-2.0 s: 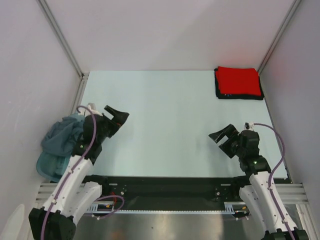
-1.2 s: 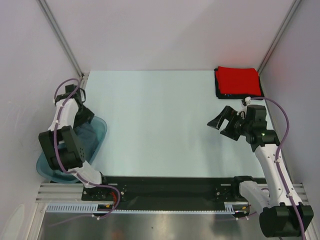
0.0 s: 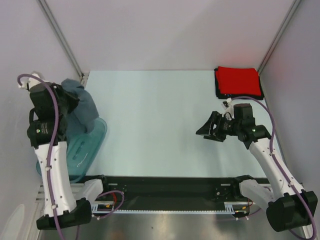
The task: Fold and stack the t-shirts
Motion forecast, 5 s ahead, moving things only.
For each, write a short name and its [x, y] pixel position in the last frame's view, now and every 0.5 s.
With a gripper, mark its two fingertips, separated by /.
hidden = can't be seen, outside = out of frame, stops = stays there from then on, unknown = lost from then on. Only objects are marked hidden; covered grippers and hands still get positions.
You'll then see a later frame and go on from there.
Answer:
grey-blue t-shirt: [79, 109] [134, 100] [172, 140] [172, 140] [172, 140] [173, 130] [174, 91] [168, 118] [168, 124] stops
robot's left gripper: [75, 95]/[75, 95] [146, 68]/[146, 68] [138, 140]/[151, 141] [147, 131]/[154, 132] [147, 140]/[155, 139] [153, 133]/[153, 133] [132, 79]/[132, 79] [115, 121]/[122, 120] [132, 105]/[144, 103] [145, 103]/[154, 102] [141, 101]/[150, 100]
robot's right gripper: [197, 133]/[204, 136] [198, 135]/[205, 139] [198, 139]/[206, 144] [182, 124]/[190, 128] [179, 125]/[185, 128] [187, 125]/[187, 125] [214, 71]/[214, 71] [226, 138]/[226, 138] [209, 121]/[218, 125] [195, 115]/[200, 117] [174, 98]/[180, 100]

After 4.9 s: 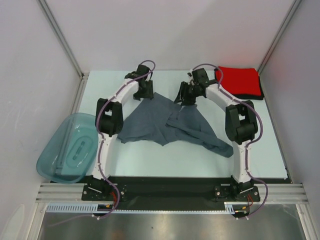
grey-blue t-shirt: [168, 125] [168, 125] [168, 125] [168, 125] [167, 124] [170, 120] [152, 92] [175, 95] [193, 115] [169, 127] [167, 127]
robot's left gripper: [141, 100]/[151, 99] [145, 100]/[149, 100] [145, 102]/[148, 102] [145, 105]/[148, 104] [144, 99]/[144, 99] [129, 99]/[129, 99] [69, 73]/[69, 73] [67, 79]/[67, 79] [106, 114]/[106, 114] [119, 114]/[119, 114] [116, 140]/[129, 137]
robot's right gripper: [175, 103]/[181, 105] [176, 102]/[183, 104] [176, 106]/[179, 107] [179, 105]/[179, 106] [180, 102]/[180, 103] [183, 84]/[183, 84] [208, 26]/[208, 26] outside [190, 46]/[190, 46] [180, 79]/[182, 82] [190, 108]/[200, 112]

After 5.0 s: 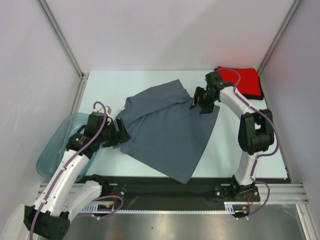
grey-blue t-shirt: [167, 127] [160, 130] [160, 130] [162, 130] [162, 130] [163, 128] [164, 126] [167, 114] [167, 111] stops
robot's left gripper: [115, 141]/[129, 137] [125, 109]/[127, 108] [136, 104]/[140, 104] [125, 108]/[137, 104] [122, 113]/[135, 110] [130, 113]/[132, 112] [127, 104]/[127, 104] [124, 89]/[124, 89] [121, 90]/[130, 84] [138, 109]/[149, 107] [143, 126]/[156, 125]
robot's right gripper: [190, 109]/[200, 113] [189, 130]/[191, 130] [198, 132]/[199, 132] [215, 127]/[221, 129] [203, 121]/[218, 125] [203, 127]/[217, 129] [213, 116]/[213, 116] [214, 82]/[214, 82] [210, 85]/[217, 86] [200, 104]/[210, 106] [210, 119]/[219, 123]

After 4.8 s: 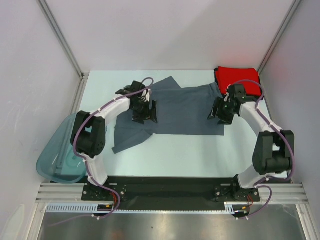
grey-blue t-shirt: [167, 112] [167, 112] [167, 113] [166, 113] [166, 113] [166, 113] [167, 113] [167, 112] [167, 111] [169, 108] [159, 90]
robot's left gripper: [144, 123]/[157, 122] [144, 136]/[154, 136] [137, 145]/[146, 144] [119, 152]/[123, 150] [115, 158]/[119, 155] [116, 159]/[119, 157] [118, 148]/[118, 148] [118, 129]/[118, 129] [119, 127]/[119, 127] [117, 118]/[117, 118] [104, 68]/[104, 68]
robot's right gripper: [208, 119]/[218, 123] [208, 120]/[217, 125] [205, 122]/[213, 127] [211, 119]/[218, 124] [210, 123]/[217, 128] [212, 122]/[219, 127] [219, 124]/[226, 130] [223, 133]/[227, 138] [222, 132]/[225, 136] [221, 132]/[221, 132] [226, 102]/[226, 102]

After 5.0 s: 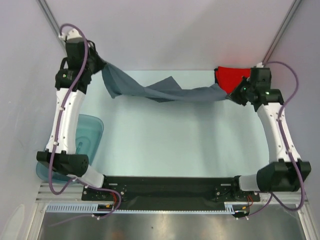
grey-blue t-shirt: [158, 89] [144, 76] [143, 99] [157, 119] [179, 123] [175, 103] [156, 86] [139, 102] [171, 120] [185, 130] [185, 129]
robot's left gripper: [102, 60]/[102, 60] [65, 15]/[65, 15] outside [105, 8]/[105, 8] [136, 54]/[136, 54] [115, 11]/[115, 11] outside outside [144, 59]/[144, 59] [147, 59]/[147, 59] [155, 61]/[155, 61]
robot's right gripper: [228, 97]/[228, 97] [242, 94]/[242, 94] [262, 109]/[262, 109] [247, 107]/[247, 107] [248, 114]/[248, 114] [252, 104]/[252, 104] [275, 108]/[275, 108] [268, 106]/[268, 106] [254, 133]/[254, 133] [255, 128]/[255, 128] [258, 129]/[258, 129]

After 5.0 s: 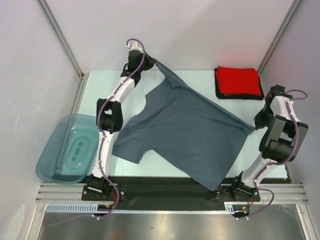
grey-blue t-shirt: [185, 129] [185, 129] [185, 130] [185, 130] [185, 130] [181, 129] [177, 126] stops
robot's left gripper: [155, 60]/[155, 60] [152, 63]/[152, 63] [160, 58]/[161, 58] [137, 75]/[147, 70] [142, 96]/[150, 93] [146, 97]/[148, 96] [143, 86]/[143, 86] [127, 83]/[135, 80] [119, 98]/[129, 96] [118, 109]/[124, 107] [121, 111]/[121, 111]
robot's right gripper: [258, 129]/[258, 129] [255, 129]/[255, 129] [257, 124]/[257, 124] [260, 119]/[267, 124] [229, 106]/[237, 110] [226, 122]/[233, 126] [215, 125]/[223, 129] [203, 129]/[211, 132] [192, 157]/[197, 157] [189, 164]/[193, 163] [187, 169]/[189, 169]

